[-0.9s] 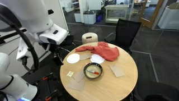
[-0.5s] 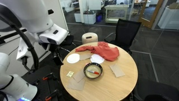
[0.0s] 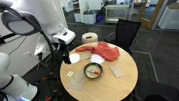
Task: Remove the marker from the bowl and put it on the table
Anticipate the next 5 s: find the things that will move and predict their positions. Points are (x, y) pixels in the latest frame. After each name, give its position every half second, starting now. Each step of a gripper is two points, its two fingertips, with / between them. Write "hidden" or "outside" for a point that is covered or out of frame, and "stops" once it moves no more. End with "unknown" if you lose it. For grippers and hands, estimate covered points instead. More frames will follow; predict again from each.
grey marker with red cap: (93, 72) (93, 72) (93, 72) (93, 72) (93, 72) (93, 72) (93, 72) (93, 72) (93, 72) (93, 72) (94, 68)
gripper: (70, 63)/(68, 53) (78, 67)/(77, 59) (84, 73)/(84, 64) (85, 74)/(85, 66) (87, 73)/(88, 65) (90, 73)/(91, 66) (91, 73)/(92, 66) (93, 75)/(93, 68) (94, 74)/(94, 71) (94, 74)/(95, 72) (96, 70)/(96, 68)

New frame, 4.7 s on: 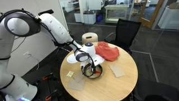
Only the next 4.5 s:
grey marker with red cap: (94, 72) (94, 65) (89, 58) (80, 56) (76, 59) (73, 64) (75, 67) stops
gripper: (95, 73)/(95, 71) (96, 67)/(97, 65) (91, 59)/(91, 57) (82, 55)/(82, 54) (76, 60)/(76, 59) (74, 65)/(73, 64) (76, 67)/(76, 66) (78, 66)/(77, 62) (79, 62)/(78, 57) (79, 60)/(78, 55)

